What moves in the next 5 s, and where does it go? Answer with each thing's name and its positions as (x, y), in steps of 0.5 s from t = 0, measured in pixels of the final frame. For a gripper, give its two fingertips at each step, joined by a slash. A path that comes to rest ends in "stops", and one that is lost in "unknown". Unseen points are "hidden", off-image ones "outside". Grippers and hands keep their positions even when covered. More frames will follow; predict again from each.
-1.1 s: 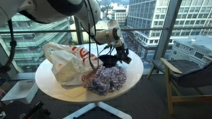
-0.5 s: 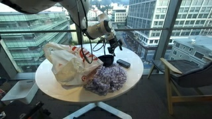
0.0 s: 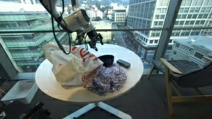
white and red plastic bag: (72, 65) (72, 65) (72, 65) (73, 65) (74, 65) (76, 64) (78, 63) (80, 62) (80, 62) stops
gripper: (98, 51)/(103, 45) (75, 50)/(80, 45) (55, 55)/(62, 52) (61, 66)/(67, 63) (67, 67)/(75, 63) (75, 66)/(84, 62) (78, 65)/(87, 62) (82, 65)/(91, 62) (84, 65)/(89, 63) (85, 64)/(88, 63) (82, 62)/(84, 61)

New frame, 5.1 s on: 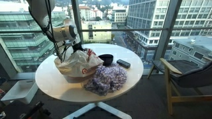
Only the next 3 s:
thin dark pen: hidden hidden (74, 53) (85, 47) (93, 56) (101, 65) (106, 70)
gripper: (81, 62)/(84, 61) (72, 59)/(75, 58) (70, 47)/(73, 45) (90, 38)/(94, 36) (102, 50)/(106, 49) (105, 69)/(109, 68) (99, 64)/(109, 61)

